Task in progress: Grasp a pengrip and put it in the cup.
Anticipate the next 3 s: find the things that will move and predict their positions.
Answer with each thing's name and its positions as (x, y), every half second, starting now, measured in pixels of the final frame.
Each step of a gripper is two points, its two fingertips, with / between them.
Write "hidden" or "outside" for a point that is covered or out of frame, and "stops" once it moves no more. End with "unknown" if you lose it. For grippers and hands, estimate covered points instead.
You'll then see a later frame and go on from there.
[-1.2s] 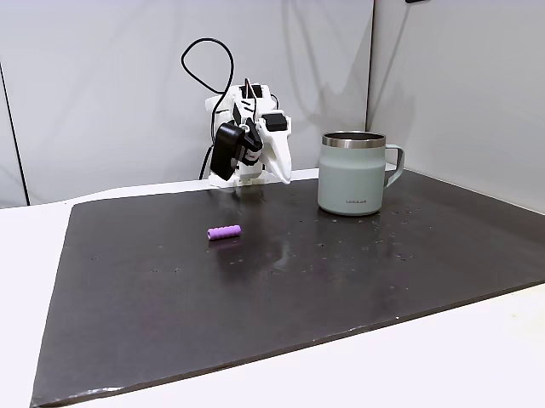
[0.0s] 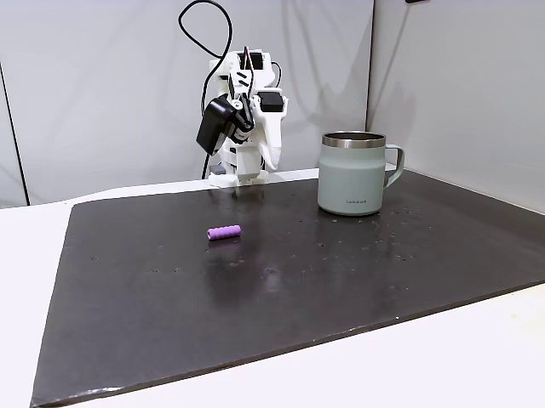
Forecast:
purple pen grip: (224, 232) (224, 232) (224, 232) (222, 231) (230, 214) (286, 136) (357, 108)
white robot gripper: (275, 168)/(272, 168) (246, 188)/(242, 190) (228, 207)/(222, 209) (226, 222)/(217, 221) (233, 215)/(227, 212) (290, 137)/(282, 135) (362, 108)/(353, 108)

